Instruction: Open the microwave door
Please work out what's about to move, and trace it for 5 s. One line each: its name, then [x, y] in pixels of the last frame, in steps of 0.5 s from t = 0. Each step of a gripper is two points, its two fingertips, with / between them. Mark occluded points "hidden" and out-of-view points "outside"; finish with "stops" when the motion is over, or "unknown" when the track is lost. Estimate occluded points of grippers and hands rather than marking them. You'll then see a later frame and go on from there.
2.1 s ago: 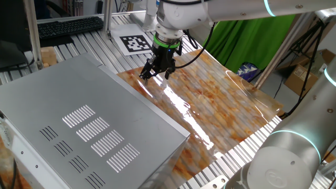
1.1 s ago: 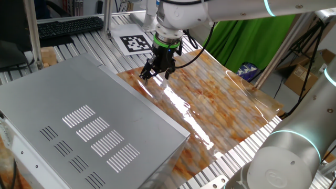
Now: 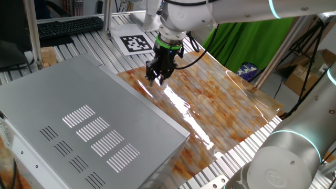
gripper: [149, 87]/[160, 85] [154, 86]/[155, 86] [154, 86]/[154, 86] [152, 87]/[152, 87] [146, 86]/[146, 86] [140, 84]/[140, 84] [136, 83]/[136, 83] [134, 84]/[134, 84] [129, 86]/[129, 86] [125, 85]/[125, 85] [126, 85]/[126, 85]

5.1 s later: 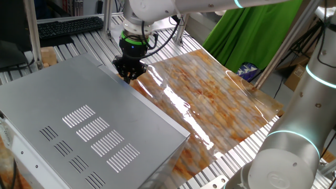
gripper: [126, 85]/[126, 85] [126, 85]/[126, 85] [127, 86]/[127, 86] [125, 85]/[127, 86] [119, 83]/[128, 86] [113, 81]/[122, 85] [108, 81]/[118, 84] stops

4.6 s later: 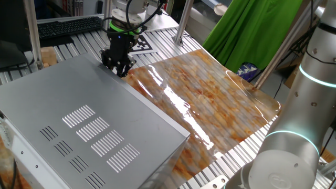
microwave door: [144, 105] [144, 105] [144, 105] [144, 105] [144, 105] [144, 105] [143, 104] [141, 100] [140, 98] stops
gripper: [109, 81]/[114, 84] [108, 81]/[116, 85] [107, 81]/[114, 85] [107, 81]/[113, 85] [107, 81]/[113, 85] [107, 81]/[113, 85] [107, 81]/[113, 85] [104, 79]/[108, 80] [104, 76]/[107, 77] stops

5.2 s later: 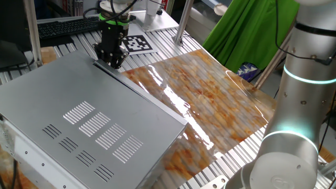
gripper: [107, 74]/[110, 75] [110, 71]/[113, 72] [112, 70]/[115, 71] [113, 69]/[116, 70] [113, 68]/[117, 69] [110, 62]/[123, 67] [109, 61]/[122, 66] [110, 61]/[122, 66] [109, 61]/[122, 66] [110, 61]/[123, 66] [113, 59]/[123, 63]

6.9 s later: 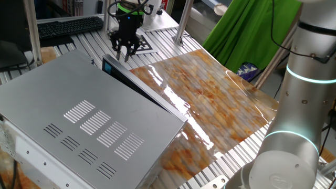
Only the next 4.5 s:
gripper: [119, 60]/[124, 62] [118, 62]/[123, 63] [117, 61]/[127, 62] [136, 60]/[140, 60] [154, 60]/[157, 59] [155, 62]/[159, 61] [154, 66]/[155, 66] [151, 72]/[151, 72] stops

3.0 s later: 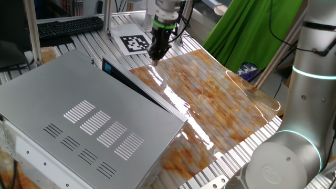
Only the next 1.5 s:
gripper: [154, 66]/[155, 66] [151, 72]/[151, 72] stops

